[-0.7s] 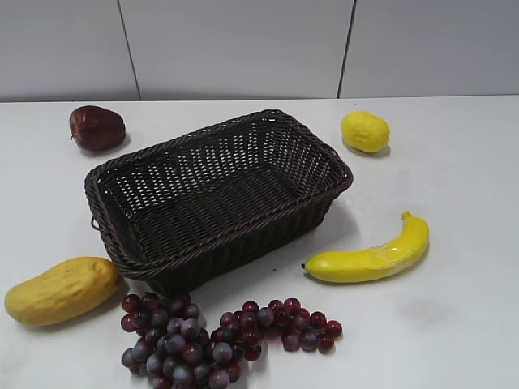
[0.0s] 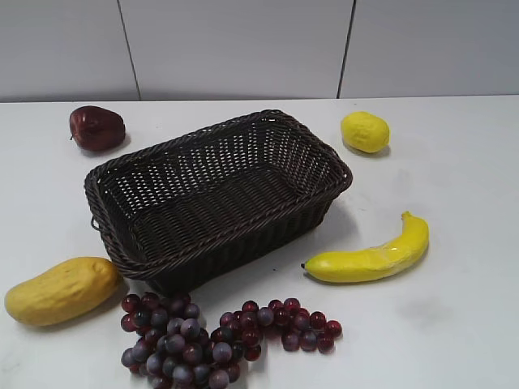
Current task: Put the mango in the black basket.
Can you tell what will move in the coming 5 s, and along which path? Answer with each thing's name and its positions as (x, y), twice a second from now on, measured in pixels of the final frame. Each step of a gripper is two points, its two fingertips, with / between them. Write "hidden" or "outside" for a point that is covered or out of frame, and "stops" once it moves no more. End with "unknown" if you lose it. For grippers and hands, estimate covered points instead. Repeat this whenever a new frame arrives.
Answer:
yellow-orange mango: (63, 291) (63, 291) (63, 291) (63, 291) (66, 293) (50, 257) (21, 195) (83, 176) (162, 165) (238, 156) (234, 188)
robot's left gripper: outside outside outside (17, 269)/(19, 327) (48, 293)/(48, 345) (49, 291)/(48, 337) outside/(2, 257) (18, 43)/(52, 92) (197, 126)/(210, 158) (232, 169)/(247, 193) (229, 178)/(256, 197)

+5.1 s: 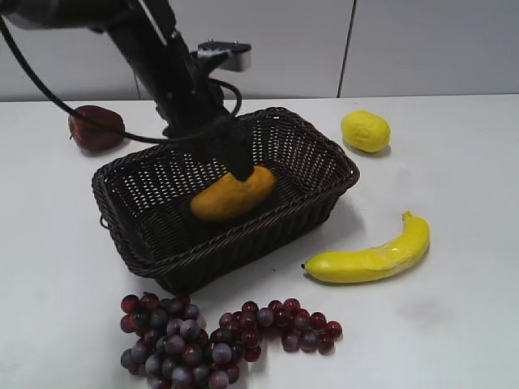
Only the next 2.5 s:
robot's left gripper: (219, 163)/(247, 181) (94, 50)/(133, 65) outside outside outside outside

